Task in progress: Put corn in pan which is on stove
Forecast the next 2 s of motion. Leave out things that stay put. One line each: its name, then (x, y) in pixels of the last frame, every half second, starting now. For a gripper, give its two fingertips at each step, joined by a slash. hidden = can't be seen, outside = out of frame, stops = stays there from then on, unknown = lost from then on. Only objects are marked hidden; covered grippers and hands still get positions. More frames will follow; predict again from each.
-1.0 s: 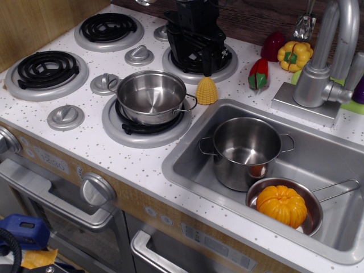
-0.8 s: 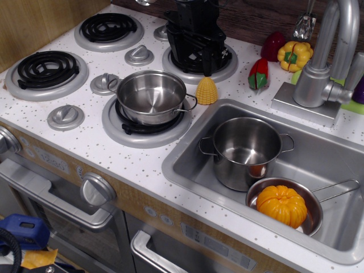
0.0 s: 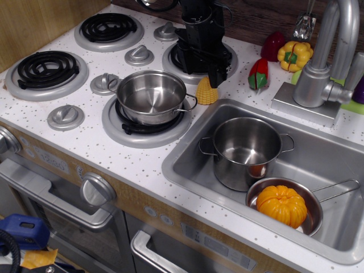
yellow toy corn: (206, 91) (202, 88) (194, 83) (179, 70) (161, 69)
black robot gripper: (188, 73)/(214, 88) (189, 81)/(211, 94) (183, 81)/(201, 94) (169, 68)/(188, 82) (151, 68)/(171, 82)

